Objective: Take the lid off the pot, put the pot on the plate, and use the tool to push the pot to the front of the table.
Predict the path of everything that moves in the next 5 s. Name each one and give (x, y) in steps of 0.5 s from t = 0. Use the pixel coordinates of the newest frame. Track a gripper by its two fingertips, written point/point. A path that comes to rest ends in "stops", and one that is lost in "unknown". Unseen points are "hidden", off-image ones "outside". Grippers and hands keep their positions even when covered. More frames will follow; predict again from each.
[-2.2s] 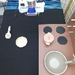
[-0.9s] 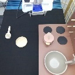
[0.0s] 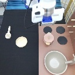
pink pot lid: (49, 38) (49, 38) (49, 38) (49, 38) (49, 38) (49, 38) (50, 36) (50, 29) (49, 24) (48, 24) (48, 26)
gripper: (41, 25)/(52, 24) (45, 31)/(55, 30) (45, 36)/(54, 35) (44, 38)/(53, 37) (44, 38)/(52, 37) (47, 37)/(49, 37) (49, 36)/(50, 36) (50, 28)/(51, 28) (49, 22)/(50, 22) (48, 23)/(48, 23) (47, 27)/(48, 27)

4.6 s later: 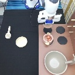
pink pot lid: (48, 24) (48, 27) (47, 29) stops
gripper: (47, 24)/(48, 24) (47, 27)/(48, 27) (47, 27)/(48, 27) (46, 25)/(50, 25) (43, 24)/(52, 24) (42, 28)/(52, 27) (40, 34)/(49, 34) (40, 37)/(48, 37) (40, 38)/(48, 38) (42, 38)/(46, 38) (44, 39)/(45, 39)

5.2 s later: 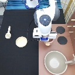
pink pot with cream handles: (49, 39) (45, 37) (40, 35) (32, 36) (25, 36) (20, 38) (20, 40) (21, 41) (21, 41) stops
reddish-brown toy food: (50, 39) (47, 37) (42, 35) (33, 36) (25, 36) (21, 38) (20, 40) (21, 41) stops
gripper: (44, 39)/(45, 39) (40, 37)/(41, 37) (34, 35)/(36, 35) (26, 35)/(28, 35) (19, 35)/(20, 35) (14, 37)/(15, 37) (14, 39)/(16, 39) (16, 40)/(17, 40) (17, 40)/(18, 41) (15, 40)/(18, 41) (11, 37)/(18, 37)

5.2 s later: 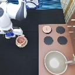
gripper: (9, 35)/(17, 36) (5, 32)/(14, 32) (1, 28)/(11, 29) outside/(8, 26) outside/(5, 24) outside/(6, 25) (1, 27)/(9, 27) (4, 28)/(11, 28) (6, 28)/(11, 28) (8, 29)/(9, 29) (8, 28)/(8, 28)

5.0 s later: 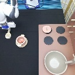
cream slotted spatula: (9, 33) (9, 33) (9, 33) (9, 33) (8, 33) (8, 33) (7, 30) (9, 27) (13, 25) (18, 23) (22, 24)
gripper: (8, 28)/(8, 28) (6, 26)/(9, 26) (6, 27)/(13, 27) (7, 28)/(14, 28) (8, 28)/(12, 28) (9, 28)/(10, 28) (7, 25)/(9, 25) (9, 22)/(10, 22) (13, 20)/(15, 20) (18, 18)/(20, 18) (23, 18)/(25, 18)

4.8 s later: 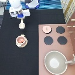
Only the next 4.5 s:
pink pot with cream handles: (21, 41) (21, 41) (21, 41) (21, 42) (20, 46) (20, 50) (19, 51) (19, 52) (20, 55) (21, 60)
cream round plate: (22, 42) (22, 42) (22, 42) (22, 43) (21, 48) (20, 52) (20, 52) (20, 53) (21, 56) (22, 61)
cream slotted spatula: (22, 23) (23, 24) (23, 27) (22, 31) (21, 36) (20, 38) (18, 36) (16, 39) (17, 44) (17, 49)
reddish-brown toy food: (21, 41) (21, 41) (21, 41) (21, 42) (20, 46) (20, 50) (19, 51) (20, 52) (20, 55) (21, 60)
gripper: (22, 18)/(23, 18) (23, 18)/(25, 18) (23, 22)/(24, 22) (22, 27)/(23, 27) (21, 31)/(22, 31) (19, 33)/(21, 33) (17, 30)/(19, 30) (16, 32)/(18, 32) (16, 38)/(18, 38) (17, 42)/(18, 42)

